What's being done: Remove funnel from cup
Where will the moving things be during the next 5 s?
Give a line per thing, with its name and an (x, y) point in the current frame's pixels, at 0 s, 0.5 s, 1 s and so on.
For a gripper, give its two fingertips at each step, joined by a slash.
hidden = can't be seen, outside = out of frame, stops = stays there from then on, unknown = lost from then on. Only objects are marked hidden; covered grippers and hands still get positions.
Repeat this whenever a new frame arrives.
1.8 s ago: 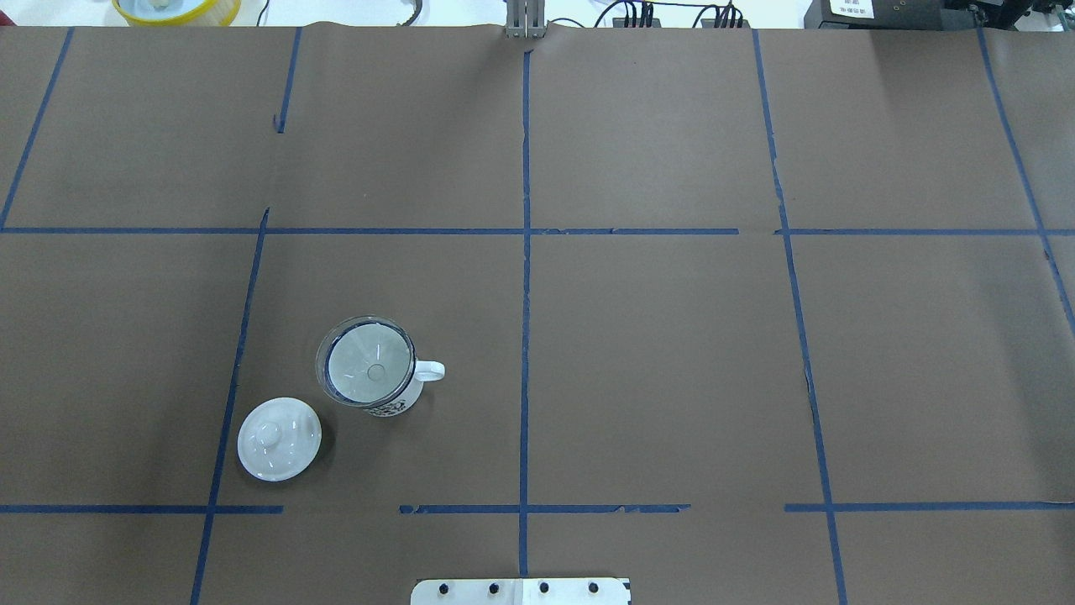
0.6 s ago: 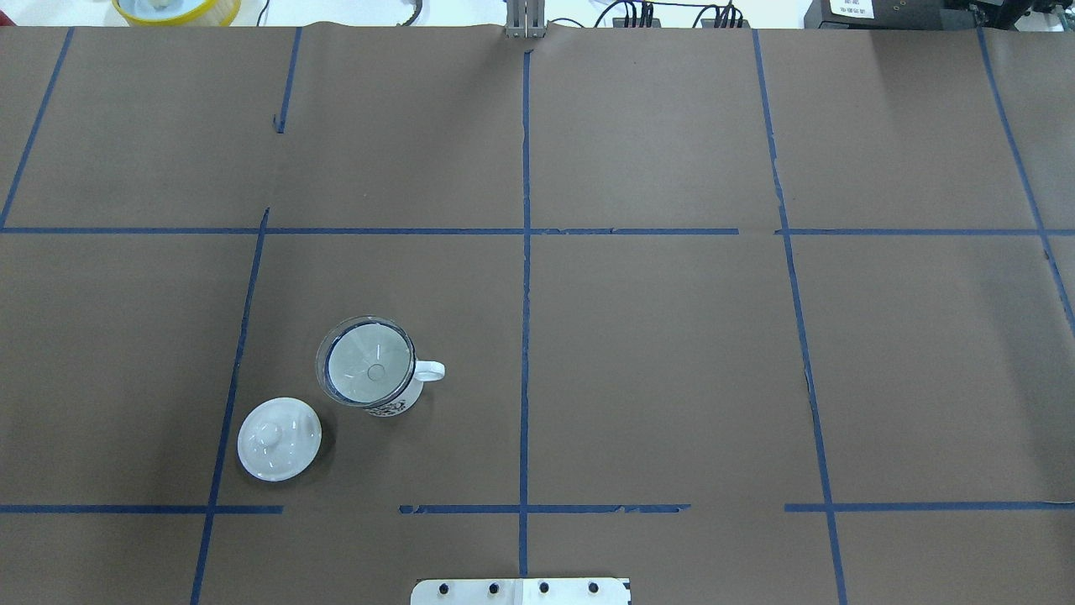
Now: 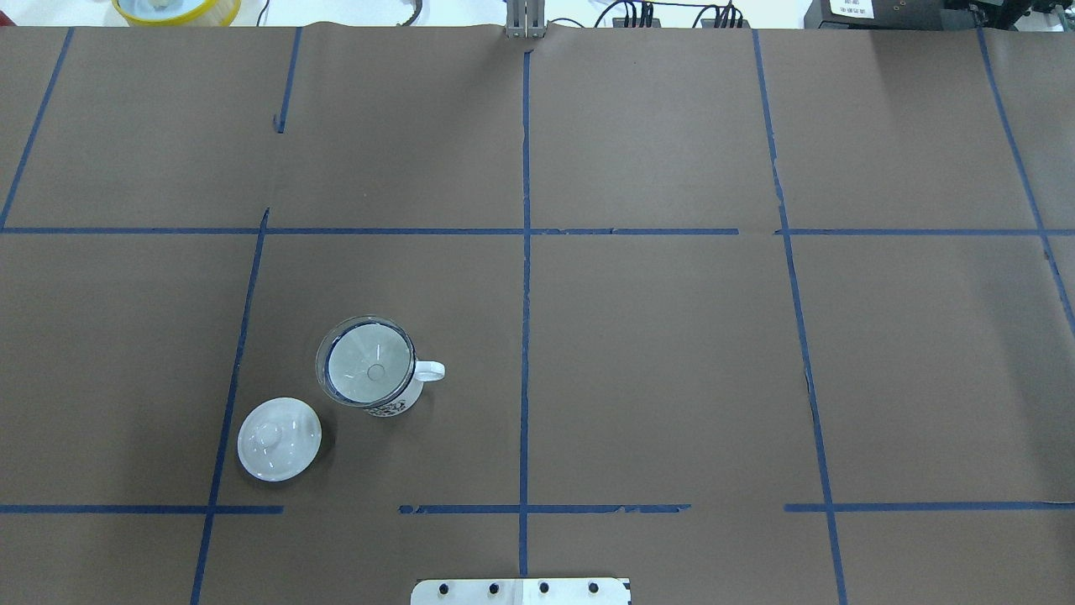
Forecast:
clear glass funnel: (366, 361) (366, 361) (366, 361) (366, 361) (366, 361) (366, 361) (366, 361) (366, 361) (362, 361) (343, 341) (341, 250)
robot's left gripper: outside outside/(15, 185) (162, 260)/(232, 218) (287, 297)/(353, 256) (341, 315)/(400, 281) (371, 332)/(425, 303) (378, 350)/(422, 327) (390, 349)/(417, 335) (403, 341)/(406, 340) (388, 317)/(391, 316) (381, 204)/(384, 202)

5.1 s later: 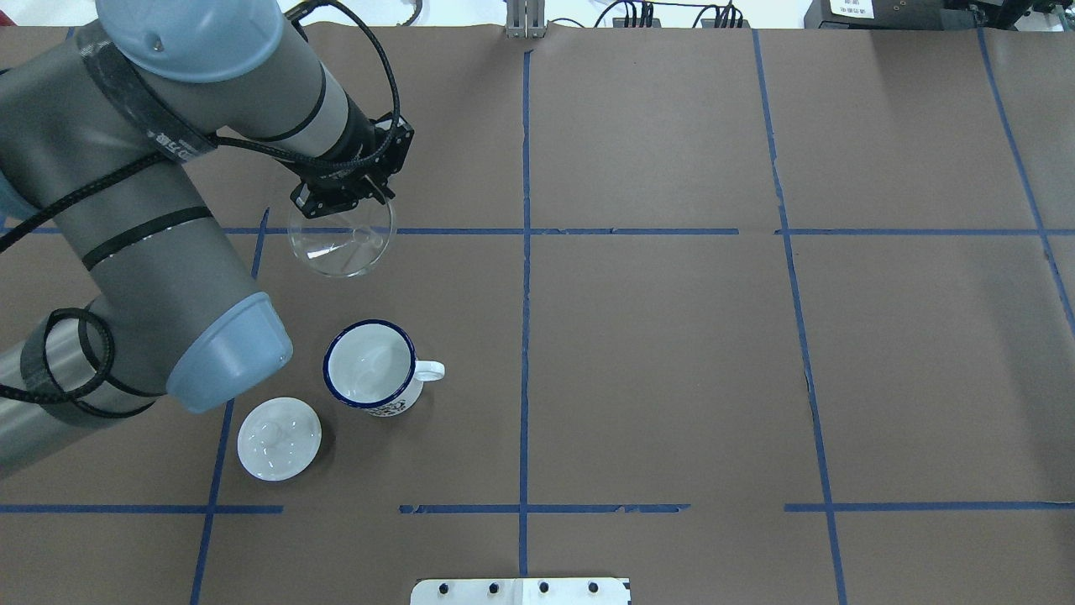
clear glass funnel: (341, 232) (369, 156) (366, 140) (368, 160) (368, 171) stops
robot's left gripper: (385, 183)/(387, 181) (390, 110)/(392, 108) (370, 95)/(371, 92) (367, 119)/(367, 117) (366, 134)/(366, 132) (364, 140)/(365, 137) (343, 184)/(360, 134) (289, 244)/(327, 203) (177, 323)/(233, 287) (195, 407)/(260, 369) (237, 441)/(301, 403)

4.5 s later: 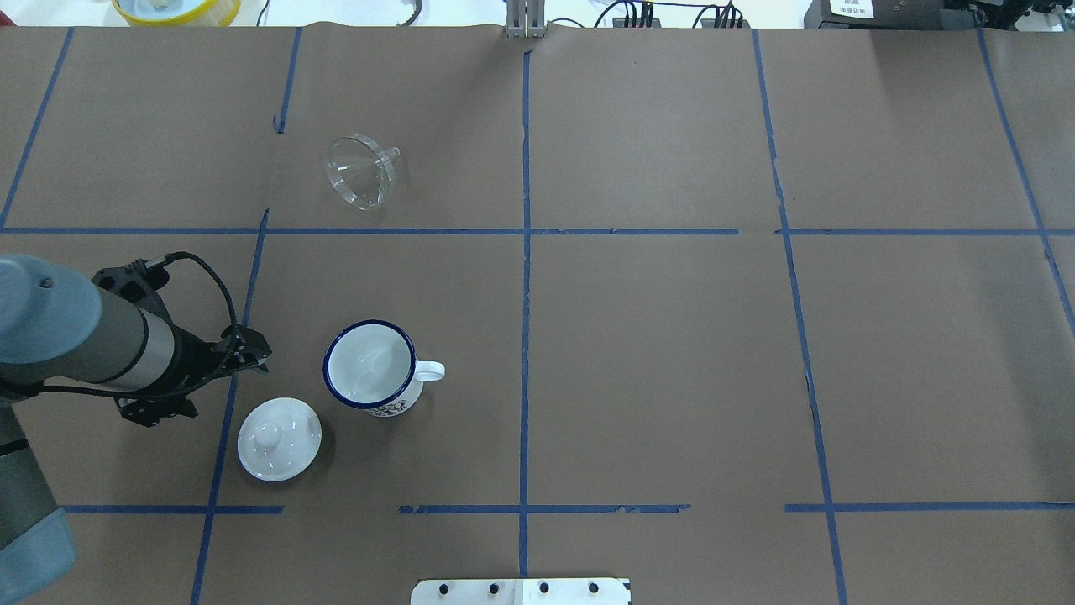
white round lid with knob: (279, 439) (279, 439) (279, 439) (280, 439) (282, 439) (266, 429) (235, 409) (284, 378) (344, 356) (361, 356) (365, 360)
robot's left gripper: (195, 407)/(260, 369) (237, 441)/(301, 403) (239, 447)/(300, 411) (250, 443)/(294, 418) (259, 440)/(287, 423) (245, 443)/(270, 429) (193, 421)/(220, 404) (263, 372)/(289, 353) (327, 353)/(350, 335) (340, 354)/(363, 336) (346, 361)/(368, 343)

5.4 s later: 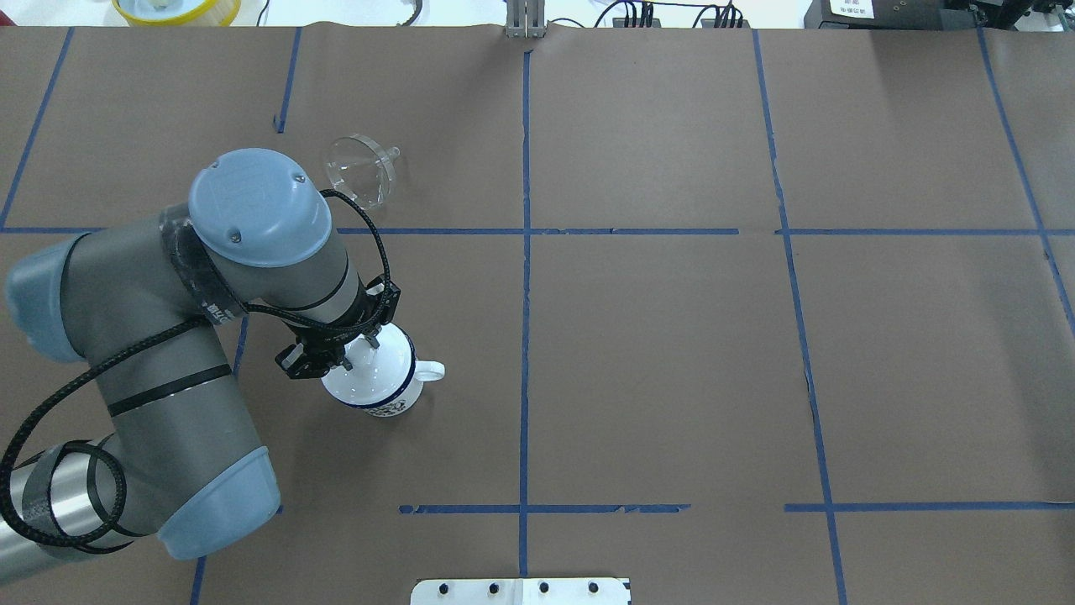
robot's left gripper: (346, 362)/(369, 344) (347, 362)/(369, 344) (348, 365)/(371, 347) (344, 370)/(375, 346) (310, 348)/(376, 306) (150, 204)/(232, 181) outside outside outside outside outside

